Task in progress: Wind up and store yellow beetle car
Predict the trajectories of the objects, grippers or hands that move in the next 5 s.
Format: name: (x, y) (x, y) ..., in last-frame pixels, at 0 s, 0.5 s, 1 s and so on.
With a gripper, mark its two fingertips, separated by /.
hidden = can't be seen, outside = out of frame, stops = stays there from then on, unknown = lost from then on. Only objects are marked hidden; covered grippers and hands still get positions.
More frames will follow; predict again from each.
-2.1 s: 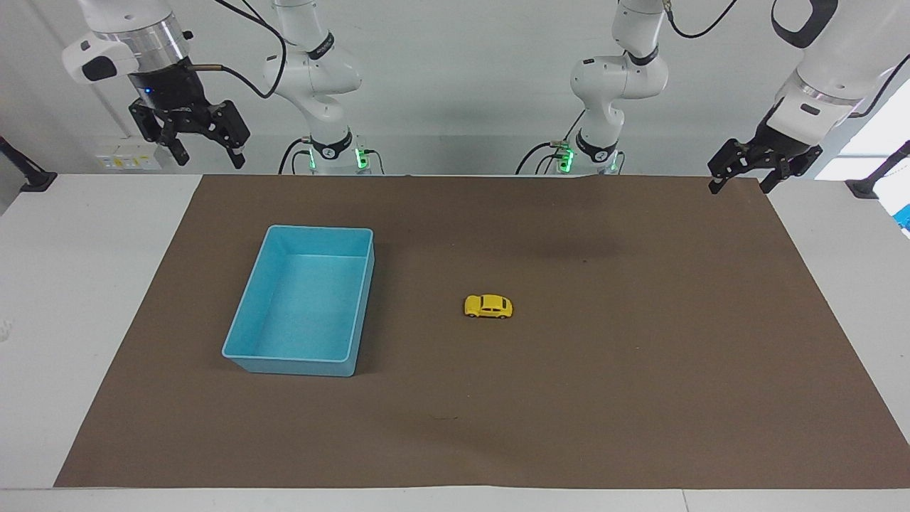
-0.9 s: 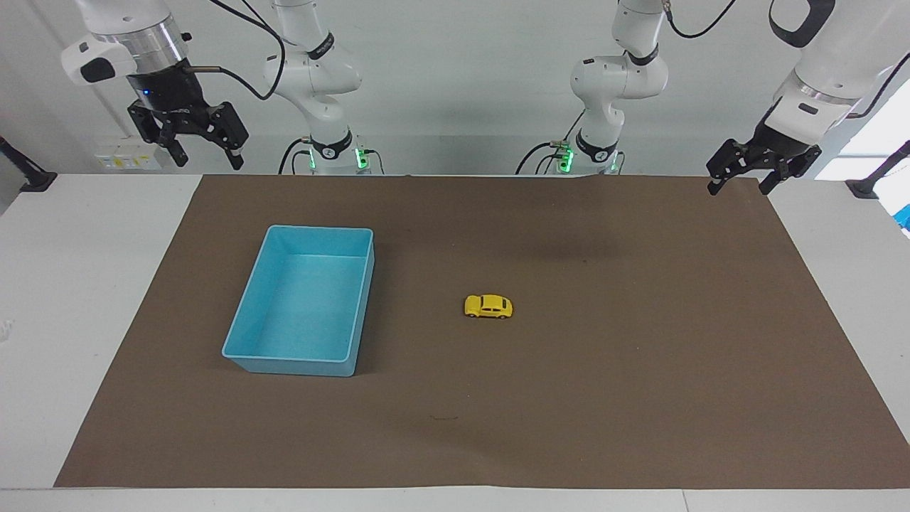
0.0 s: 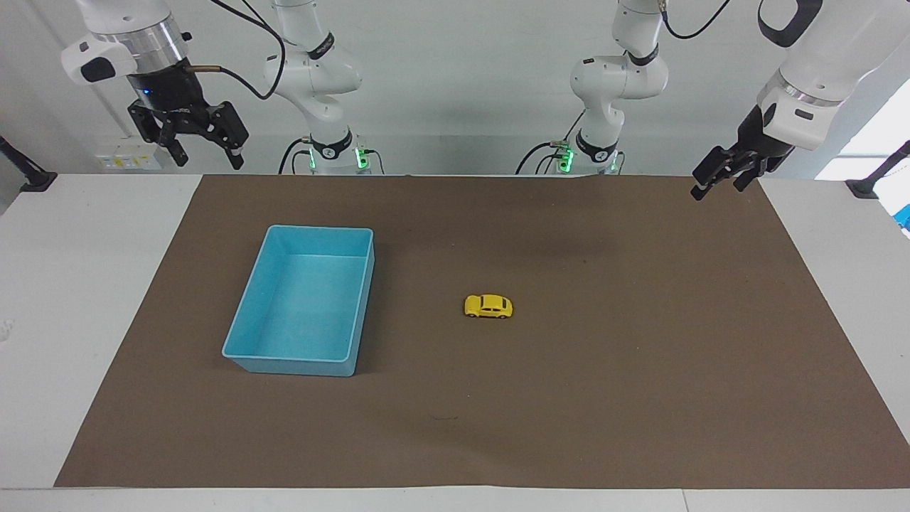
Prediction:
robot's left gripper: (698, 199)/(733, 186) (688, 211)/(706, 185) (667, 231)/(663, 196) (621, 269)/(606, 232) (546, 309)/(536, 272) (510, 316)/(506, 281) (497, 325)/(494, 291) (496, 322)/(493, 297) (495, 318)/(493, 302) (498, 319)/(495, 303) (510, 321)/(506, 305)

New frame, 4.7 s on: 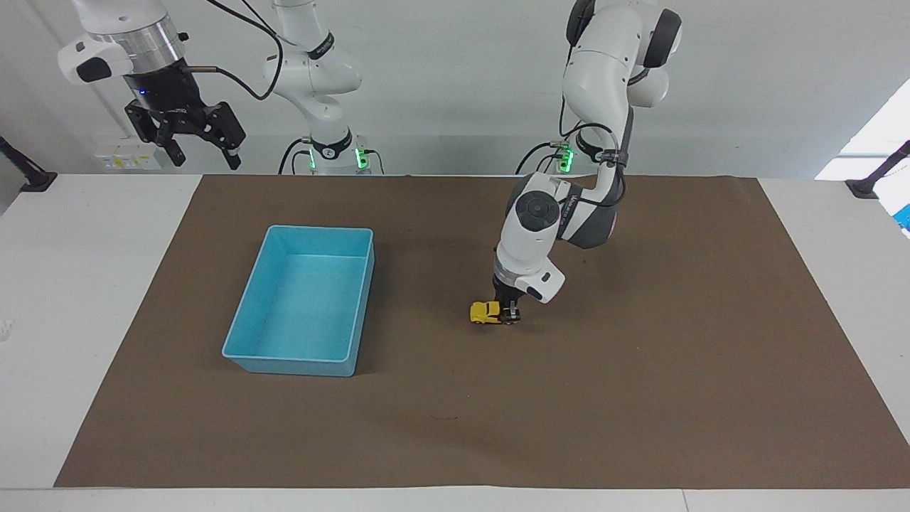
yellow beetle toy car: (495, 311) (505, 314) (518, 316) (534, 319) (530, 319) (471, 316) (426, 314) (405, 314) (387, 314) stops
robot's left gripper: (501, 319)/(498, 304) (517, 322)/(513, 306) (533, 325)/(529, 308) (549, 327)/(544, 311) (559, 332)/(554, 310) (571, 338)/(562, 301) (571, 338)/(562, 301) (581, 337)/(572, 300) (599, 333)/(591, 295) (643, 298)/(639, 262) (659, 265)/(669, 236)
robot's right gripper: (182, 162)/(234, 166) (182, 162)/(234, 166) (182, 162)/(234, 166) (182, 162)/(234, 166) (180, 162)/(232, 166) (180, 162)/(231, 166) (180, 162)/(231, 166) (185, 162)/(237, 165) (219, 164)/(274, 158) (243, 166)/(298, 150) (274, 172)/(320, 147)

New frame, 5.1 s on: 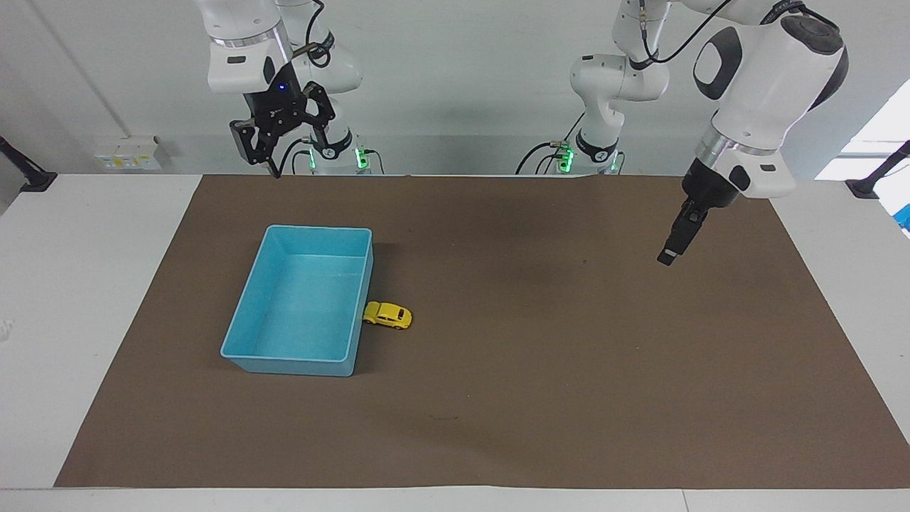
robot's left gripper: (664, 262)/(676, 234) (685, 234)/(712, 217) (706, 208)/(741, 196) (728, 186)/(767, 180) (733, 179)/(779, 177) (719, 167)/(767, 167) (718, 168)/(766, 169) (706, 178)/(754, 179) (709, 183)/(756, 183) stops
robot's right gripper: (278, 174)/(322, 147) (290, 188)/(325, 156) (312, 221)/(333, 184) (343, 236)/(354, 198) (361, 255)/(369, 217) (367, 266)/(374, 228) (372, 280)/(377, 242) (377, 292)/(381, 255) (388, 302)/(391, 266) (390, 314)/(393, 279) (390, 322)/(393, 288)

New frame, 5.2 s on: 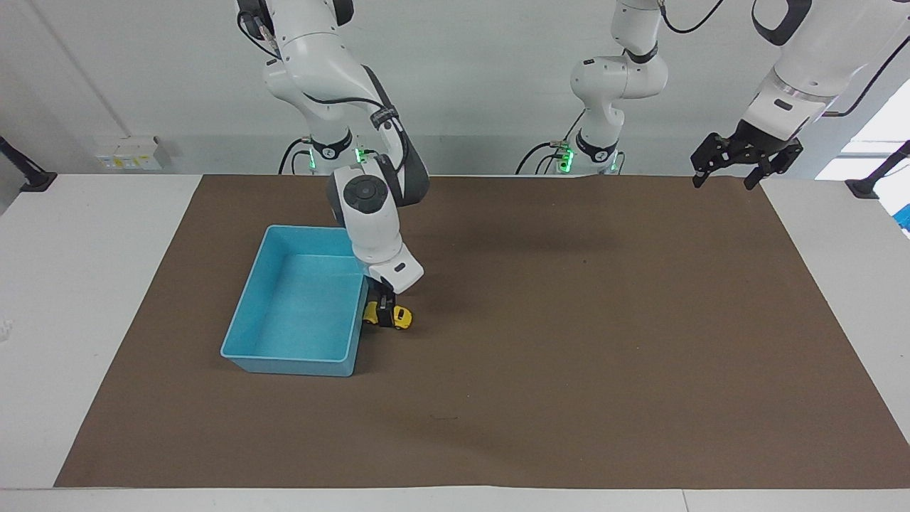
yellow beetle toy car: (387, 314) (387, 314) (387, 314) (389, 314) (395, 313) (398, 308) (388, 293) (360, 285) (332, 288) (316, 287) (311, 289)
robot's right gripper: (390, 324)/(392, 290) (380, 330)/(385, 296) (384, 330)/(387, 300) (387, 325)/(389, 308) (393, 322)/(395, 305) (397, 318)/(399, 301) (387, 299)/(390, 281) (357, 295)/(361, 276) (321, 297)/(325, 278) (308, 297)/(312, 279) (308, 299)/(312, 282)

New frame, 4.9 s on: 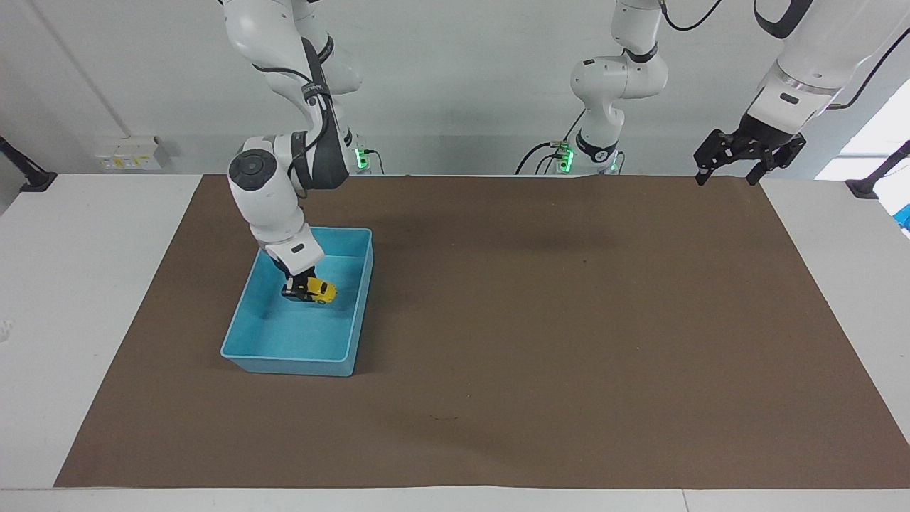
robot's right gripper: (306, 298)/(311, 281) (312, 303)/(316, 286) (315, 305)/(318, 289) (317, 308)/(320, 292) (317, 308)/(320, 292) (314, 313)/(320, 282) (311, 313)/(318, 280) (299, 305)/(307, 271) (287, 295)/(297, 260) (274, 286)/(286, 250) (258, 265)/(274, 229)

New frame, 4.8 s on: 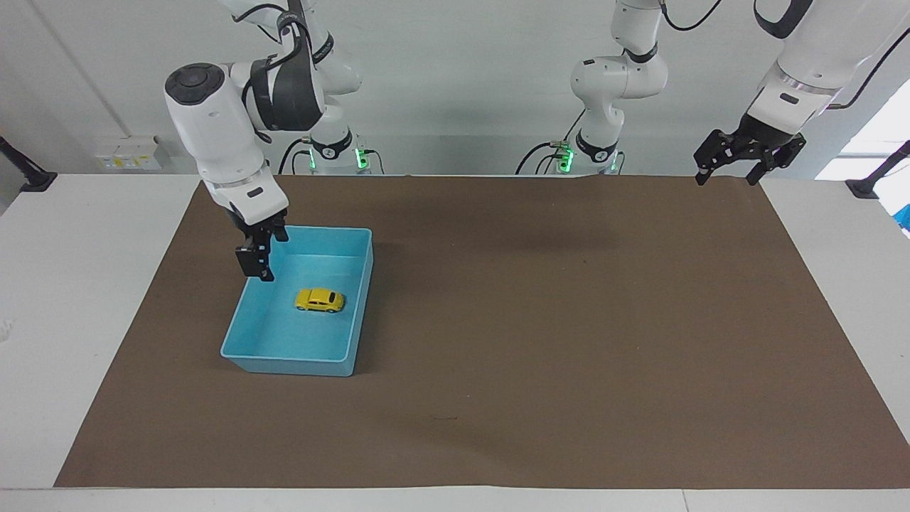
robot's right gripper: (263, 270)/(278, 234) (242, 245)/(266, 210) (228, 223)/(262, 190) (227, 196)/(274, 172) (233, 180)/(286, 168) (223, 180)/(276, 171) (224, 182)/(277, 176) (222, 183)/(276, 177) (208, 183)/(262, 178) stops

